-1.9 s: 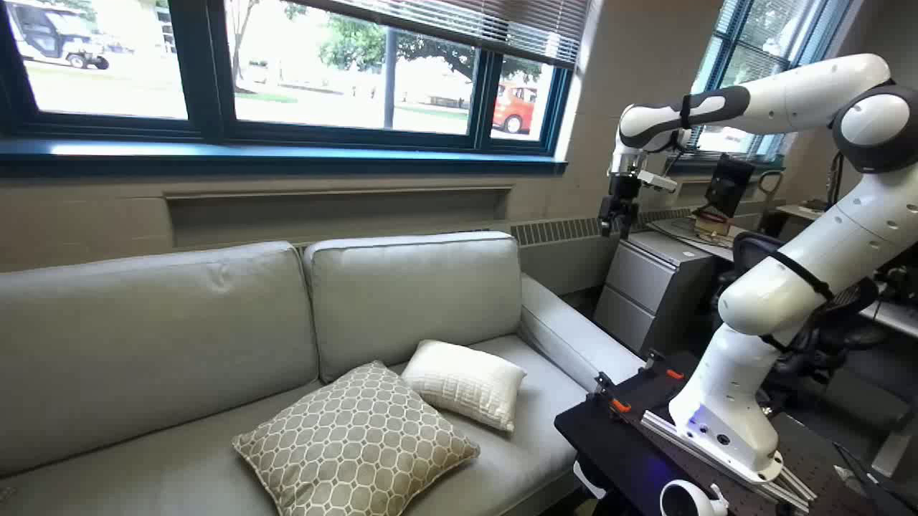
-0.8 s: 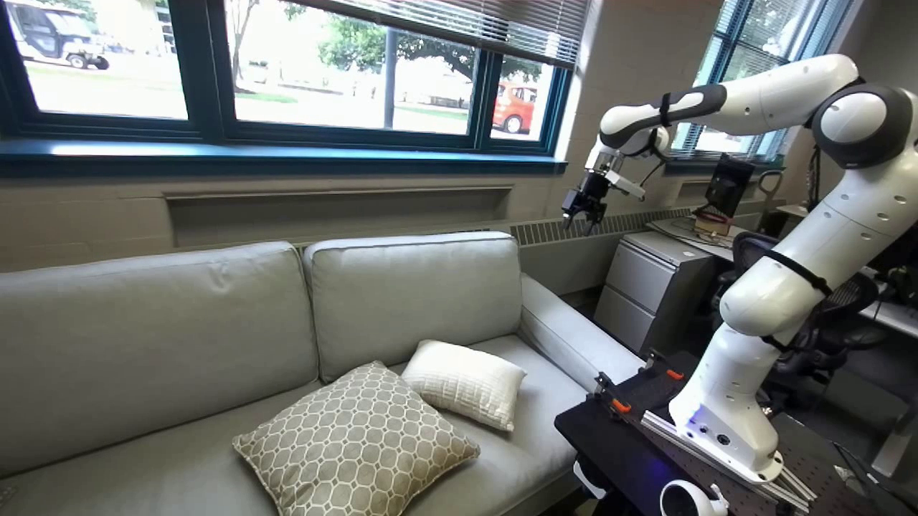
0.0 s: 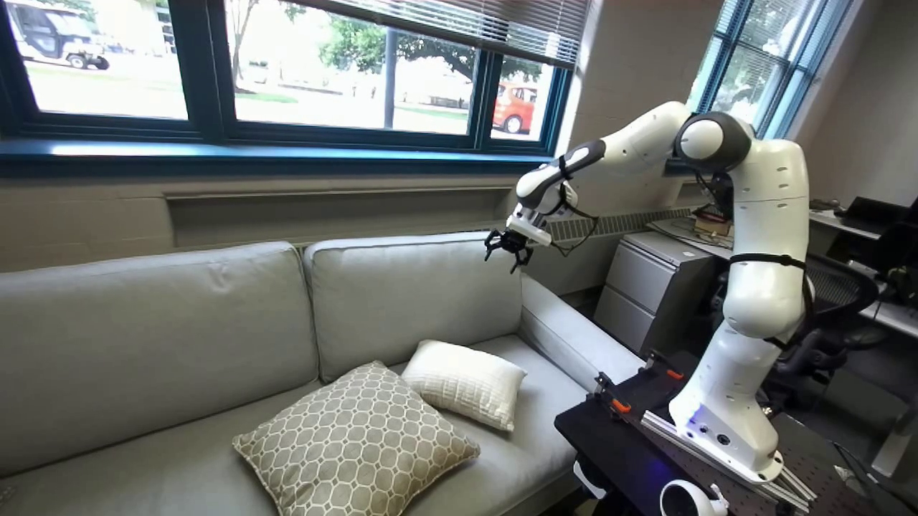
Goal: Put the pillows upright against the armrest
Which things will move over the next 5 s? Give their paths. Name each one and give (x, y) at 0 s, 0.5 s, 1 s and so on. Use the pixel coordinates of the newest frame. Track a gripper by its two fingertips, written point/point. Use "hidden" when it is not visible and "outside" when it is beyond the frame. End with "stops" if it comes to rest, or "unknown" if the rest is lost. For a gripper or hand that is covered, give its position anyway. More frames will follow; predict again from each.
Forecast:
gripper: (510, 271)/(486, 260) (508, 300)/(486, 290) (516, 323)/(493, 312) (539, 328)/(517, 317) (524, 329)/(504, 319) (521, 329)/(501, 319) (508, 347)/(487, 336) (513, 382)/(490, 373) (511, 392)/(489, 380) (496, 393)/(480, 384) (476, 382)/(474, 380)

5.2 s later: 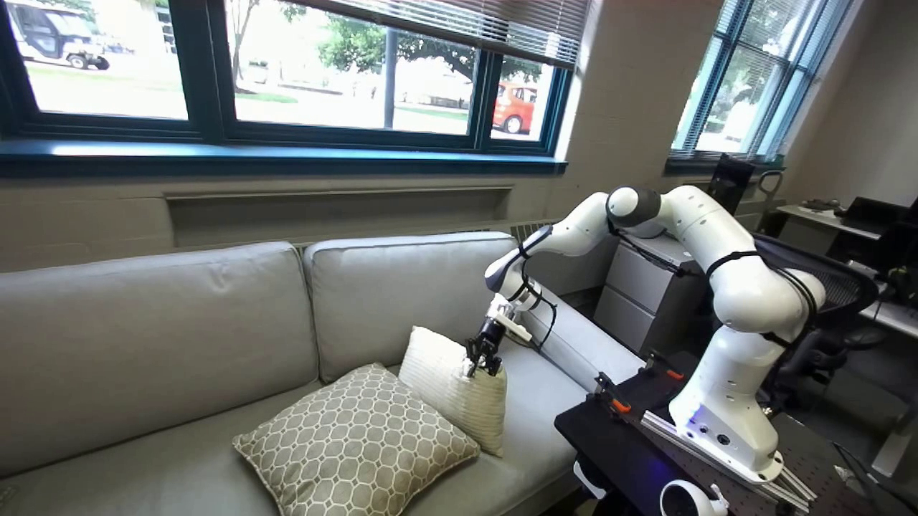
gripper: (472, 378)/(471, 377) (471, 370)/(469, 368) (502, 369)/(492, 366) (525, 384)/(499, 380) (523, 400)/(496, 401) (522, 409)/(495, 414) (519, 417)/(493, 425) (519, 397)/(494, 405) (505, 410)/(482, 420) (497, 408)/(487, 413) (492, 397)/(488, 399)

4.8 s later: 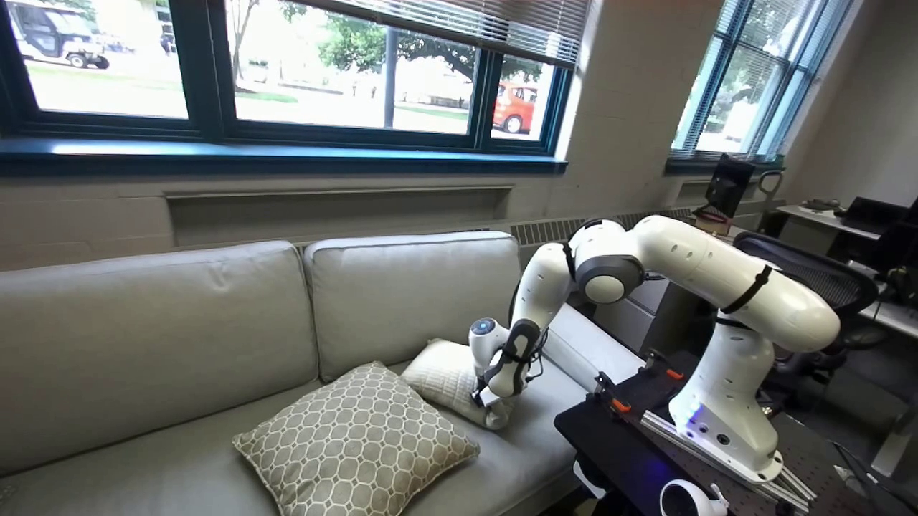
small white pillow: (462, 381) (462, 372) (470, 355) (493, 341) (513, 334) (530, 338) (539, 341) (549, 341) (554, 340) stops
gripper: (494, 404)/(489, 406) (493, 380)/(488, 381) (497, 347)/(493, 346) (505, 317)/(502, 315) (551, 317)/(549, 314) (570, 328)/(570, 324) (572, 331)/(573, 328) (587, 331)/(587, 327) (587, 326)/(586, 323) (590, 325)/(587, 322) (594, 339)/(591, 337)

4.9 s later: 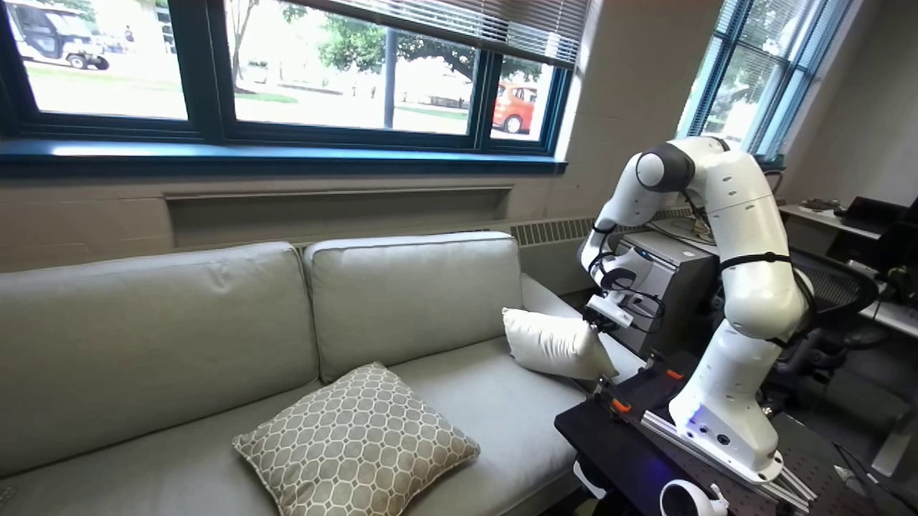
small white pillow: (556, 345) (561, 344) (564, 342) (569, 340) (571, 340) (568, 345) (560, 355) (534, 380) stops
gripper: (591, 334)/(588, 333) (602, 341)/(600, 339) (606, 335)/(604, 332) (615, 337)/(614, 335) (619, 341)/(615, 332) (624, 344)/(615, 327) (632, 342)/(623, 326) (633, 337)/(623, 320) (590, 319)/(576, 301) (541, 332)/(519, 318) (540, 336)/(516, 324)

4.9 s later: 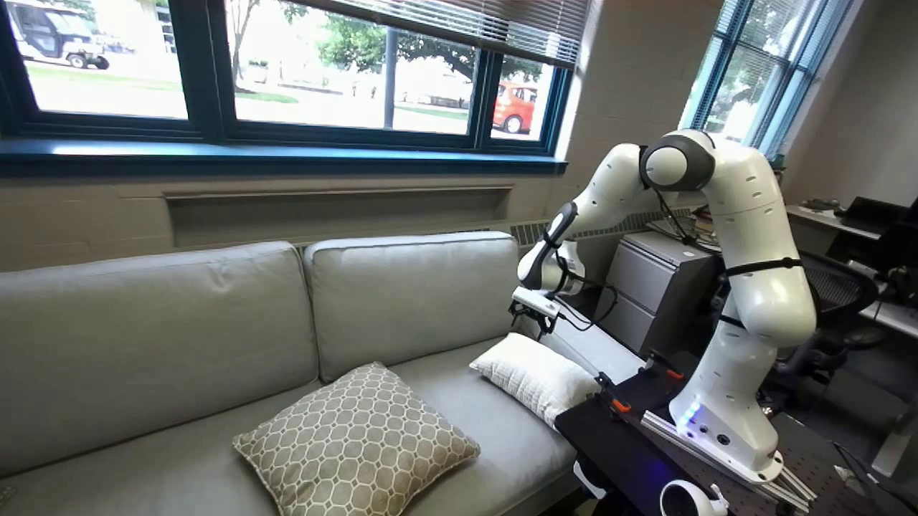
small white pillow: (538, 378) (538, 378) (538, 378) (538, 378) (540, 378) (543, 375) (549, 366) (554, 357) (560, 351) (571, 344) (574, 341)
gripper: (537, 338)/(513, 325) (544, 341)/(519, 335) (535, 359)/(510, 365) (520, 356)/(497, 367) (508, 366)/(486, 378) (514, 367)/(496, 382) (522, 341)/(514, 351) (528, 328)/(526, 329) (544, 323)/(542, 324) (573, 314)/(570, 314) (581, 313)/(579, 312)

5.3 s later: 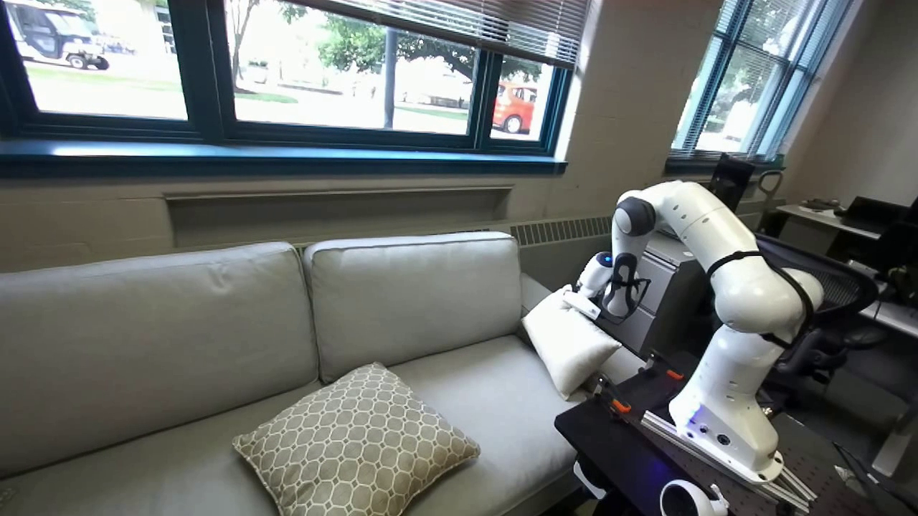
small white pillow: (568, 340) (547, 333) (551, 336) stops
gripper: (572, 311)/(570, 310) (549, 301)/(547, 300) (550, 307)/(547, 306) (578, 301)/(575, 300) (583, 302)/(581, 301) (578, 297)/(576, 296) (571, 281)/(569, 280) (538, 262)/(536, 261) (493, 281)/(483, 276) (474, 336)/(451, 324) (480, 361)/(456, 346)

